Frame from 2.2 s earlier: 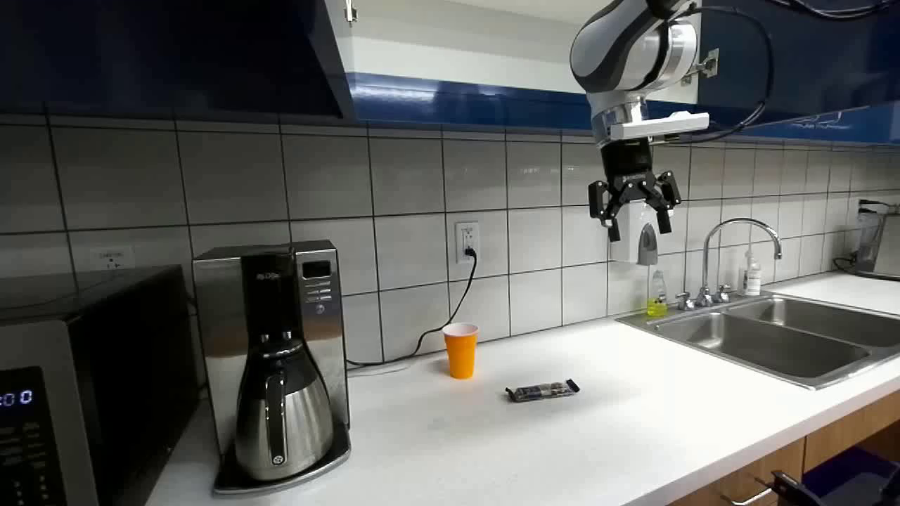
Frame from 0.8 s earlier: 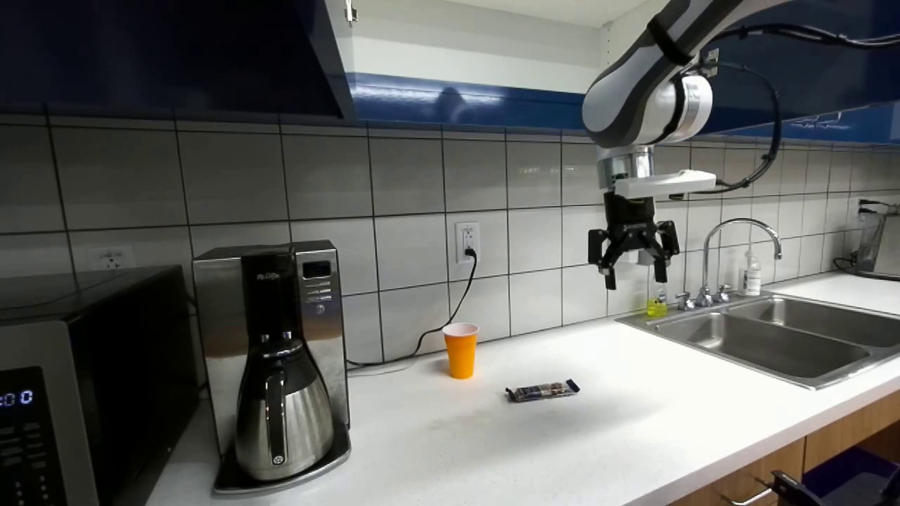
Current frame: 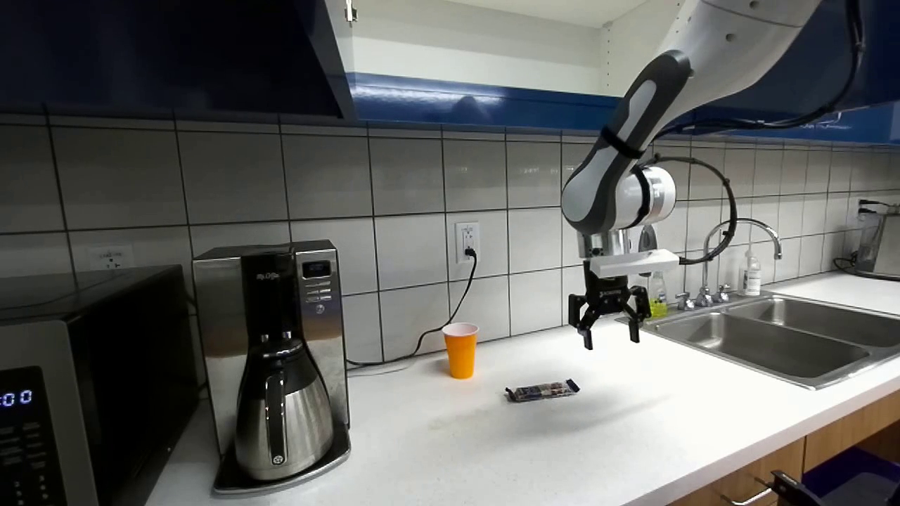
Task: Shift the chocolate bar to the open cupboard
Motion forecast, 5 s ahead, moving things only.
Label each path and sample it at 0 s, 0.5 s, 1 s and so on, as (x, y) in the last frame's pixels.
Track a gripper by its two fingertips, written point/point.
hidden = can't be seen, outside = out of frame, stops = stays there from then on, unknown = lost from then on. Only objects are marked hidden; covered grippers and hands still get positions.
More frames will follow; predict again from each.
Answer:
gripper: (633, 342)/(591, 349) (603, 362)/(566, 371) (581, 368)/(545, 377) (570, 374)/(535, 383) (568, 374)/(534, 383) (568, 374)/(534, 384) (565, 372)/(537, 385) (557, 373)/(536, 389) (552, 372)/(541, 391) (551, 375)/(546, 394) (544, 378)/(545, 398)

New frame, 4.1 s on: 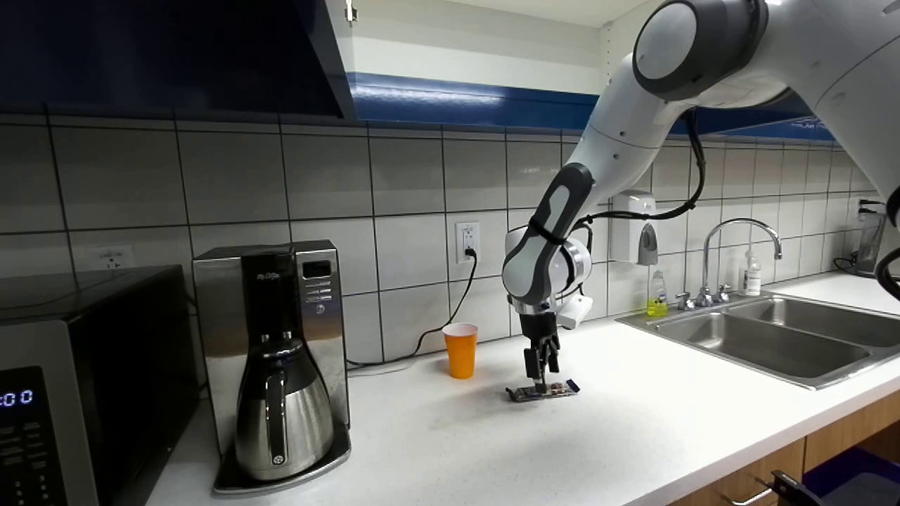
gripper: (553, 373)/(543, 392) (549, 376)/(545, 395) (544, 378)/(546, 399) (542, 379)/(548, 400) (541, 382)/(547, 402) (540, 381)/(547, 402) (541, 383)/(547, 403) (542, 389)/(546, 403) (542, 391)/(544, 398) (543, 391)/(545, 399) (541, 382)/(541, 389)

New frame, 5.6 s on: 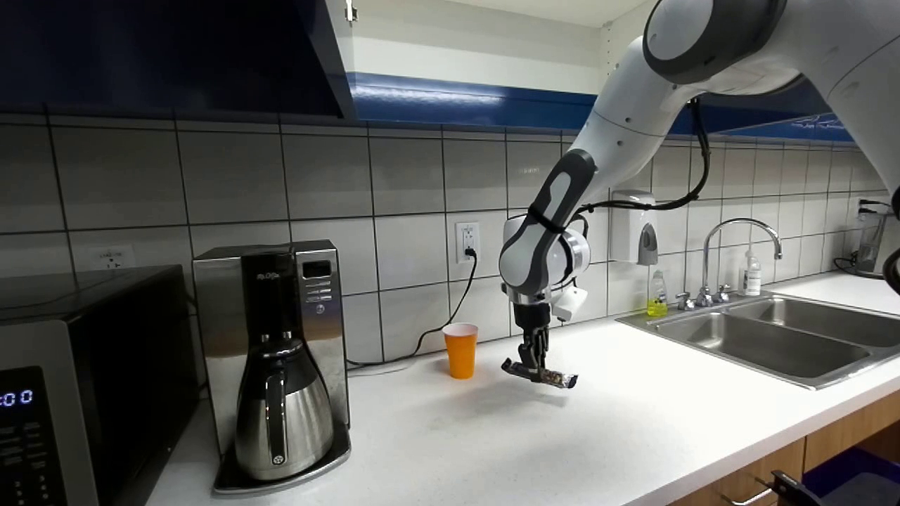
dark wrapped chocolate bar: (539, 374) (540, 374) (546, 375) (559, 374) (579, 372) (576, 336) (570, 296) (564, 258) (558, 221) (551, 185) (542, 152)
gripper: (540, 374)/(537, 381) (541, 373)/(533, 379) (548, 374)/(538, 380) (561, 373)/(550, 378) (580, 371)/(570, 377) (581, 343)/(570, 349) (572, 294)/(560, 298) (567, 259)/(554, 262) (562, 223)/(549, 226) (553, 184)/(540, 186) (545, 151)/(531, 152)

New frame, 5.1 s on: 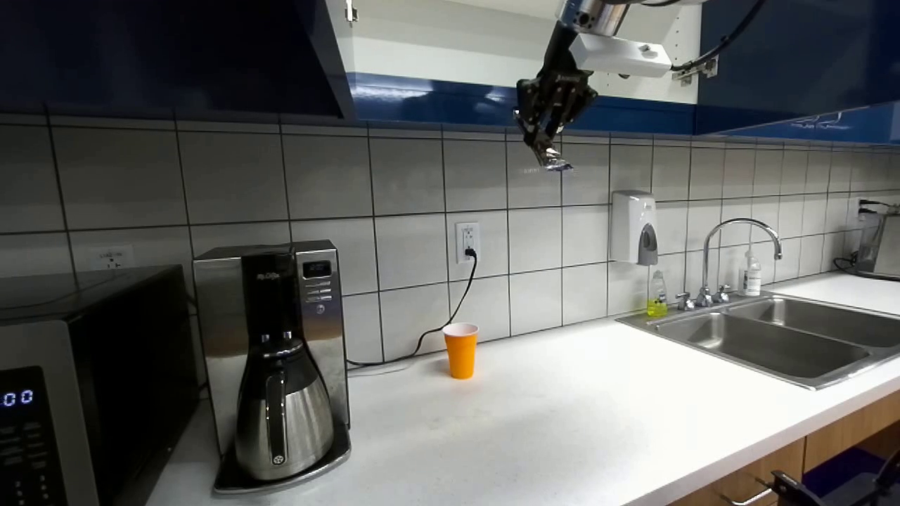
dark wrapped chocolate bar: (540, 143) (535, 116) (527, 87) (520, 70) (517, 63) (512, 65) (505, 75) stops
gripper: (544, 142)/(529, 143) (539, 116)/(524, 116) (533, 88)/(517, 88) (527, 72)/(511, 71) (524, 66)/(509, 65) (518, 69)/(503, 67) (512, 78)/(497, 76) (518, 82)/(490, 79) (525, 77)/(486, 73) (531, 77)/(491, 73) (544, 73)/(503, 68)

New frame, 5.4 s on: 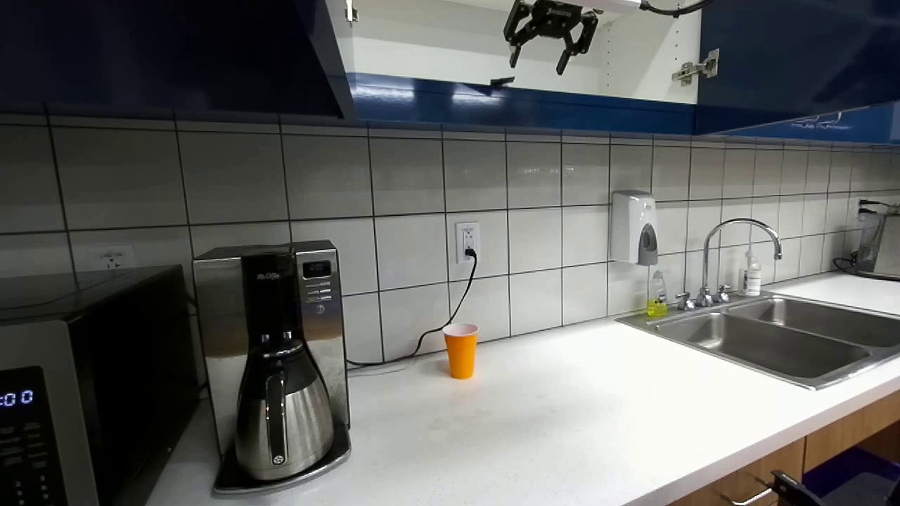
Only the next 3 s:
gripper: (557, 70)/(514, 66) (568, 94)/(526, 91) (575, 164)/(533, 161) (598, 240)/(555, 241) (615, 300)/(572, 306) (625, 326)/(583, 336) (625, 326)/(582, 336)

